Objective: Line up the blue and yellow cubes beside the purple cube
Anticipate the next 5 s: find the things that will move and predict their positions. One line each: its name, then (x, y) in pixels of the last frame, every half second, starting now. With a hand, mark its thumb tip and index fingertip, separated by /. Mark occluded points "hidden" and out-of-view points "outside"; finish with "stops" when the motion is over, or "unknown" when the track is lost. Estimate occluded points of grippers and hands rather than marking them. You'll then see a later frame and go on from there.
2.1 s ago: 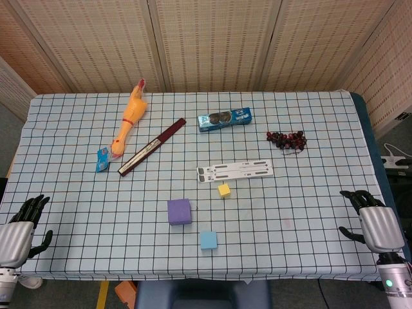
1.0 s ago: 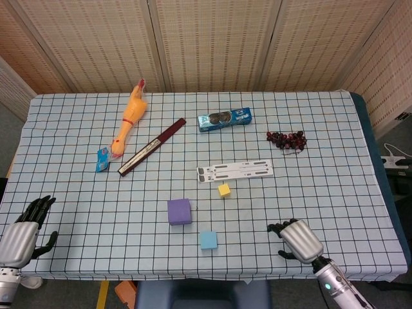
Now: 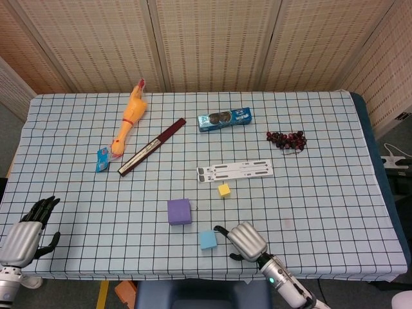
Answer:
blue cube: (208, 240) (204, 241) (204, 241) (204, 241) (207, 235) (211, 223) (208, 216) (205, 212) (201, 211) (200, 209) (196, 211)
left robot hand: (59, 233)/(60, 200) (61, 233)/(63, 200) (62, 234)/(64, 201) (63, 235)/(66, 202) (64, 235)/(66, 202) (64, 235)/(67, 202) (64, 235)/(67, 202) (65, 235)/(69, 203) (67, 236)/(71, 203) (67, 237)/(71, 204) (69, 238)/(73, 205)
right robot hand: (230, 256)/(214, 229) (222, 253)/(207, 226) (216, 249)/(203, 222) (210, 248)/(201, 224) (211, 242)/(207, 223) (215, 231)/(213, 212) (212, 224)/(211, 205) (208, 221)/(208, 202) (204, 220)/(204, 201) (203, 218)/(203, 200) (199, 220)/(199, 201)

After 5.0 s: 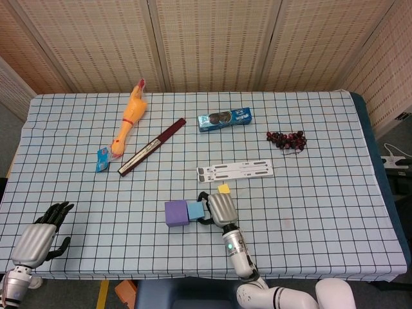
right robot hand: (199, 220)/(199, 201) (201, 223)/(196, 192) (213, 213)/(209, 199) (216, 211)/(212, 208) (213, 213)/(209, 211) (209, 214)/(205, 213) (207, 215)/(204, 214) (216, 214)/(209, 204) (229, 211)/(220, 188) (225, 206)/(219, 186) (227, 199)/(224, 182)

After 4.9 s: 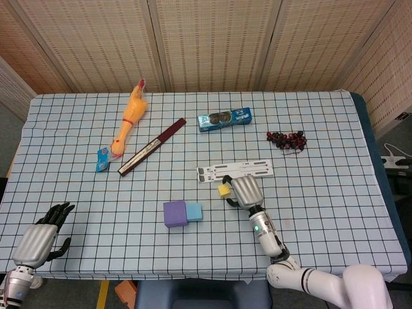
yellow cube: (224, 191) (224, 192) (221, 199) (214, 207) (209, 209) (207, 210) stops
right robot hand: (227, 200)/(223, 182) (225, 199)/(224, 184) (221, 205)/(221, 192) (215, 214)/(214, 200) (210, 216)/(210, 202) (208, 216)/(208, 203) (209, 216)/(208, 201) (214, 215)/(210, 196) (216, 211)/(216, 207) (214, 211)/(214, 208) (213, 212)/(211, 209)

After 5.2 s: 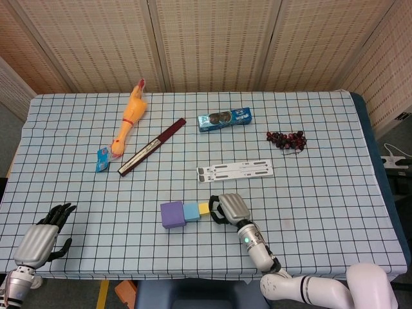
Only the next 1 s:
right robot hand: (212, 212)/(210, 209) (214, 213)/(212, 208) (252, 217)/(248, 203)

